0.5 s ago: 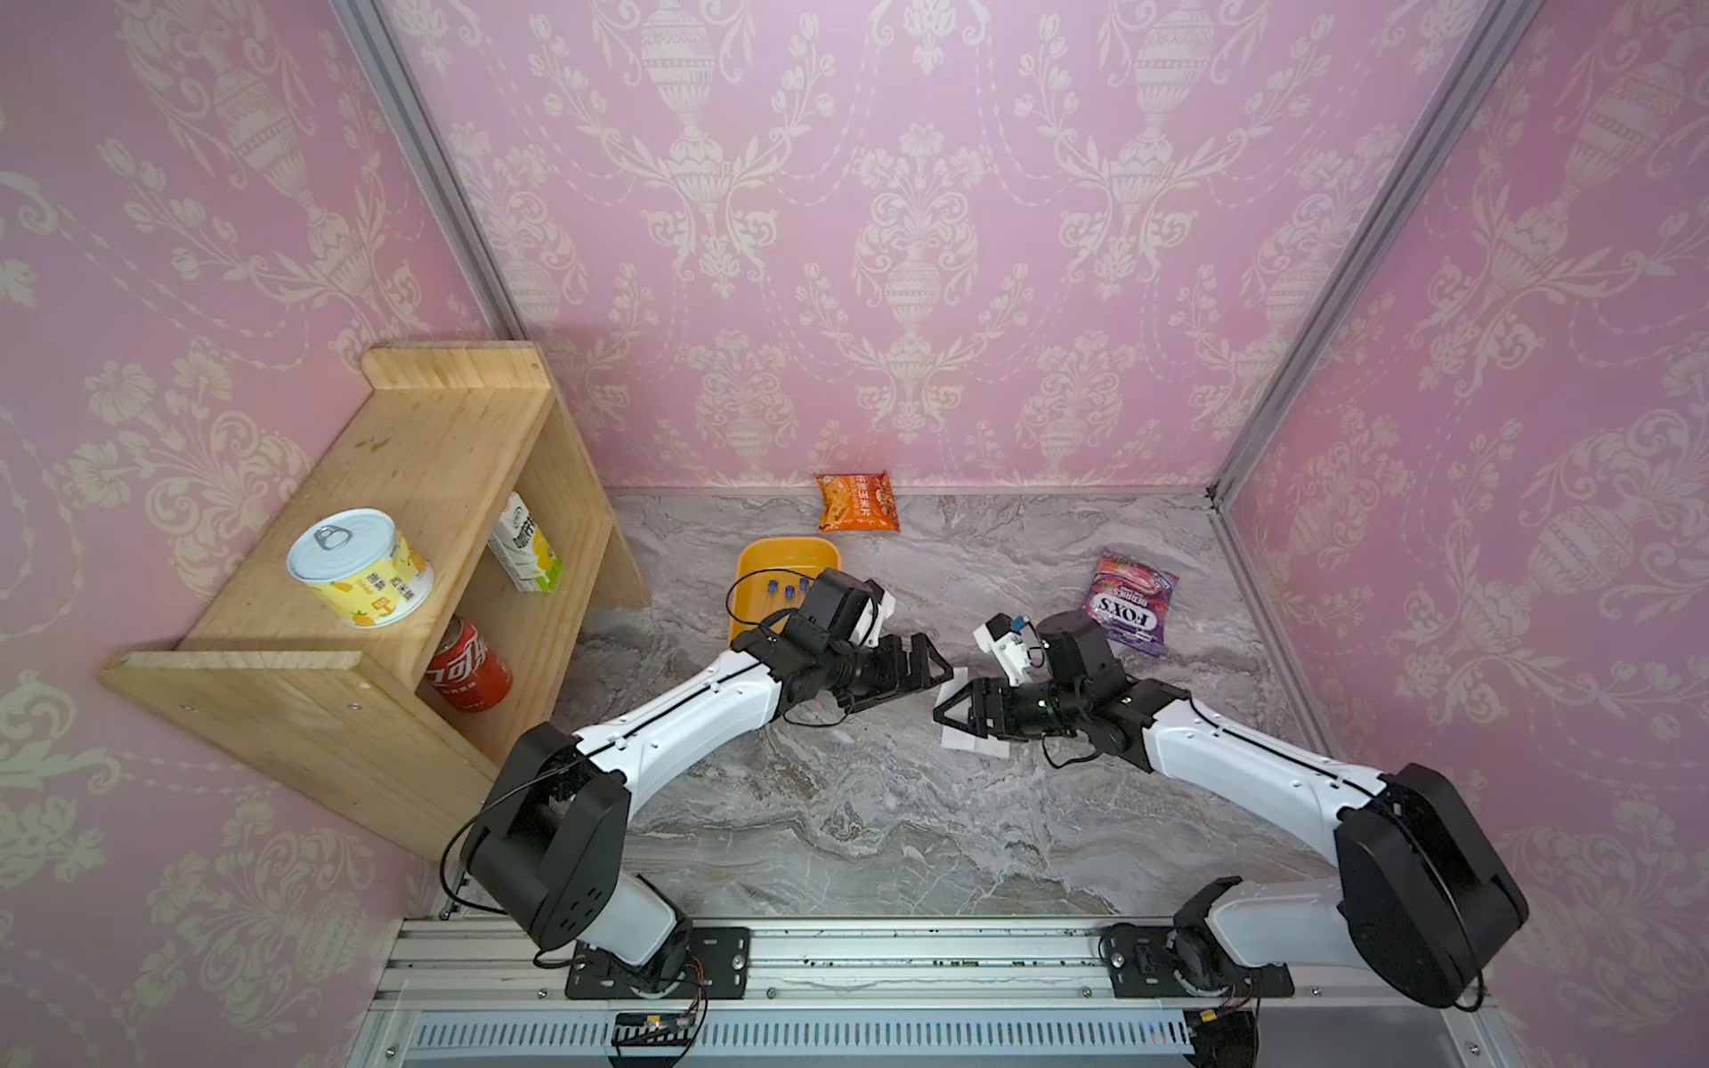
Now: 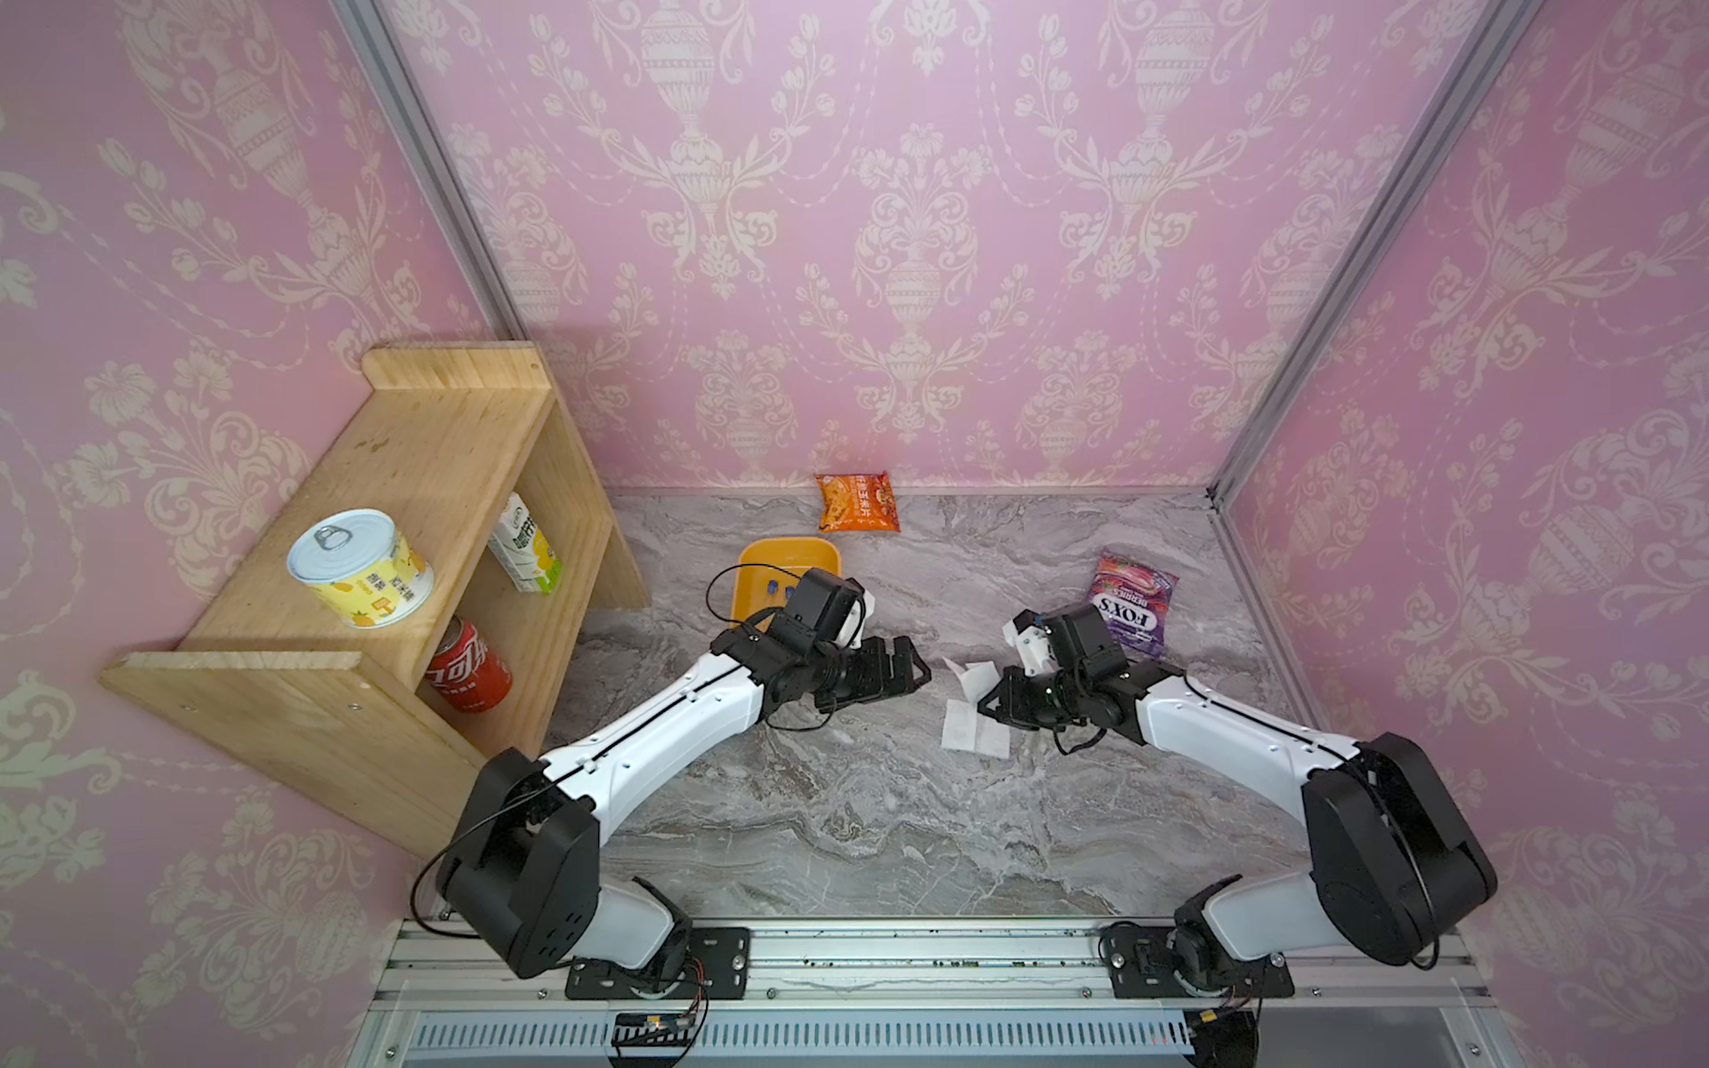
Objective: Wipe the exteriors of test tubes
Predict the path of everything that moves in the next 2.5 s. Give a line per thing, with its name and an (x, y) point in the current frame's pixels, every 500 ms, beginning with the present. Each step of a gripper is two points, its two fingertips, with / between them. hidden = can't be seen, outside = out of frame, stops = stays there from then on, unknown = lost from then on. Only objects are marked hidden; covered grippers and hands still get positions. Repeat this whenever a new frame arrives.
small white wipe: (972, 678) hidden (1033, 716) stops
robot's left gripper: (870, 692)/(928, 677) (829, 681)/(893, 673) (722, 641)/(795, 646) (666, 637)/(733, 637) stops
robot's right gripper: (979, 707)/(980, 708) (968, 711)/(1016, 721) (1073, 658)/(1141, 676) (1105, 642)/(1180, 649) (1098, 646)/(1166, 649) (1100, 626)/(1167, 632)

